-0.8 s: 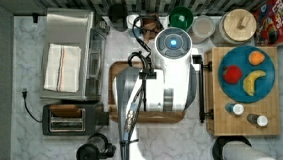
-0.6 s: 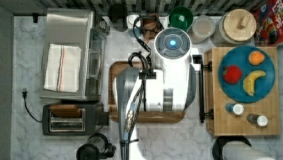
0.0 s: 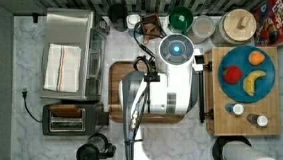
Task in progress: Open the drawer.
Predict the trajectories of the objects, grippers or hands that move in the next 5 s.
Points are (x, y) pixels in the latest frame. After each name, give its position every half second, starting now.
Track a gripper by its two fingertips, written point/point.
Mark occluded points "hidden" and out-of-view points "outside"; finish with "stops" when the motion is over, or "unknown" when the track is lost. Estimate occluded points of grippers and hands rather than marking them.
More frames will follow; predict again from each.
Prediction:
gripper: (177, 80)/(159, 67) (185, 82)/(164, 78) (204, 83)/(183, 82) (223, 82)/(202, 79) (216, 85)/(196, 82) (205, 89)/(186, 88) (205, 91)/(187, 90) (208, 87)/(189, 86) (208, 88)/(190, 86) (206, 89)/(188, 87) (206, 90)/(188, 85)

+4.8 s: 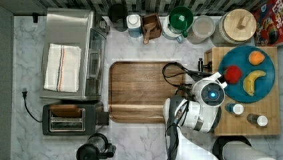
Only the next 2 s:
wooden drawer with black handle: (234, 91) (233, 91) (231, 91) (207, 91) (193, 91)
gripper: (206, 90)/(188, 86) (205, 89)/(188, 84) (202, 88)/(185, 81) (176, 83)/(159, 78) (158, 84)/(141, 81)

